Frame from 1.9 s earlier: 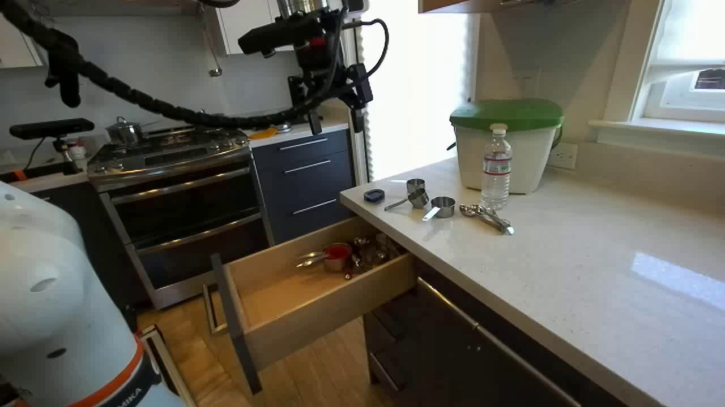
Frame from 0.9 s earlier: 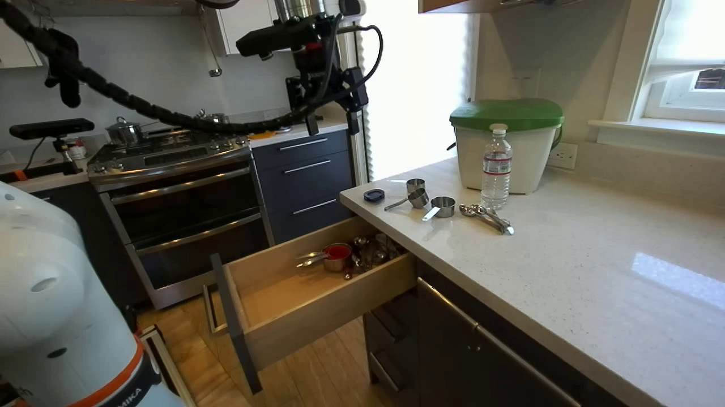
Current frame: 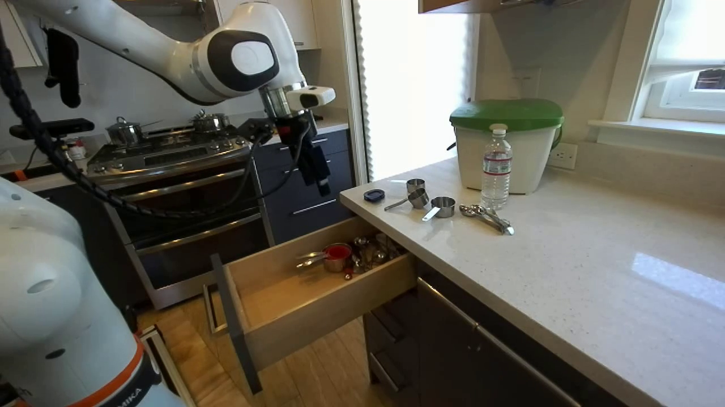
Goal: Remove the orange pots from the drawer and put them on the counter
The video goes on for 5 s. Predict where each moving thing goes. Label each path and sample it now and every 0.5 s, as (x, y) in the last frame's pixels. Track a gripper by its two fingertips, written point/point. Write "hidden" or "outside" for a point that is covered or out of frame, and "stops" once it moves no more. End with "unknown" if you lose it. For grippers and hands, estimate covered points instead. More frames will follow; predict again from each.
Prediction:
gripper: (327, 194)/(312, 185) (317, 230)/(308, 218) (316, 232)/(307, 221) (311, 241)/(301, 228) (308, 257)/(296, 241) (312, 262)/(300, 245) (317, 264)/(307, 251) (319, 264)/(313, 255) stops

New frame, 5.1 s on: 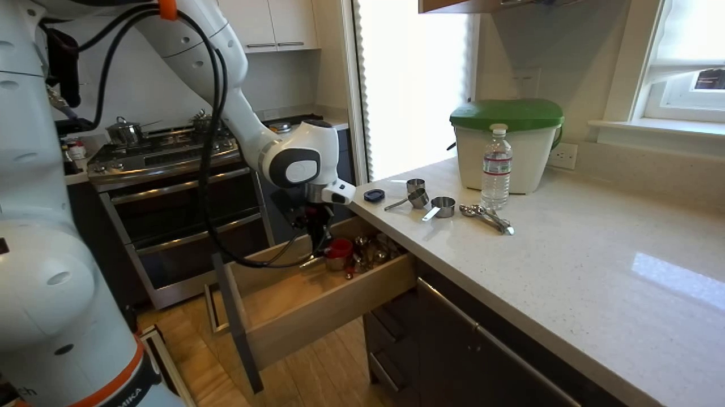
small orange-red measuring cup: (334, 249) (337, 235) (334, 209) (333, 189) (339, 180) (378, 173) (430, 186) (448, 211) (459, 220) (464, 221) (468, 220)
gripper: (320, 256)/(317, 252) (323, 241)/(320, 238) (317, 215)/(314, 213) (319, 184)/(315, 182) (319, 186)/(315, 184) (365, 174)/(361, 171) (412, 192)/(408, 189) (432, 217)/(428, 214) (441, 223)/(437, 220) (447, 223)/(443, 220) (451, 223)/(446, 220)

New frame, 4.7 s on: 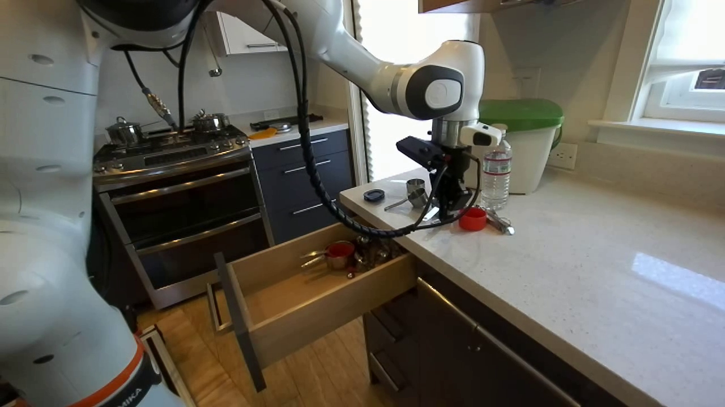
gripper: (449, 223)/(444, 220) (452, 224)/(448, 221) (460, 226)/(448, 216) (468, 216)/(446, 200) (448, 202)/(428, 188) (399, 202)/(381, 189) (353, 203)/(338, 190) (356, 203)/(342, 190) (336, 223)/(320, 208) (319, 246)/(305, 228) (314, 252)/(302, 234)

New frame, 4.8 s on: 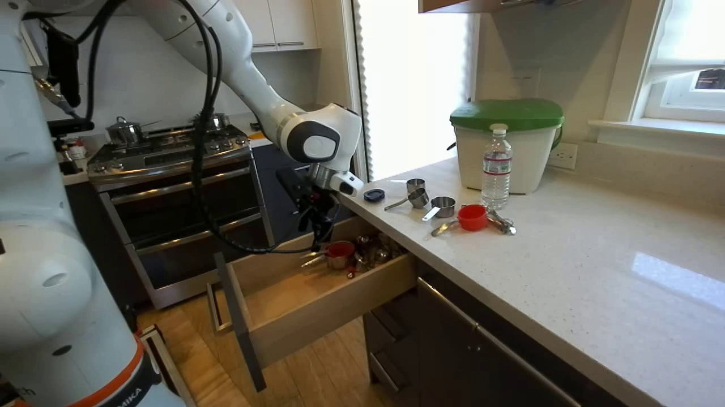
large orange-red measuring cup: (334, 252) (334, 252) (334, 252) (334, 252) (334, 252) (334, 252) (334, 249) (335, 244) (335, 239) (339, 227) (343, 212)
gripper: (315, 251)/(303, 233) (316, 251)/(306, 236) (319, 251)/(314, 242) (316, 254)/(312, 247) (311, 253)/(308, 247) (311, 257)/(307, 249) (310, 259)/(307, 253) (309, 259)/(307, 255) (311, 246)/(309, 243) (316, 234)/(314, 230) (322, 219)/(319, 215)

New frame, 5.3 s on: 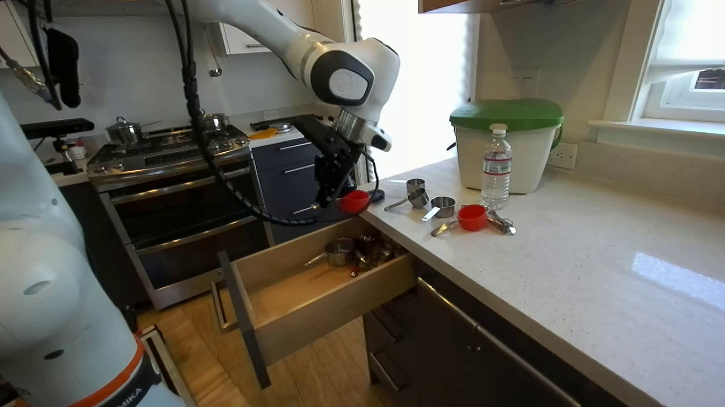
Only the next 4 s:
large orange-red measuring cup: (347, 202) (354, 196) (394, 185) (454, 182) (490, 199) (496, 223) (493, 232) stops
gripper: (324, 208)/(320, 204) (324, 207)/(320, 202) (372, 184)/(368, 179) (431, 183)/(427, 178) (458, 208)/(455, 202) (462, 233)/(459, 226) (459, 240)/(456, 234) (466, 237)/(458, 222) (469, 222)/(450, 197)

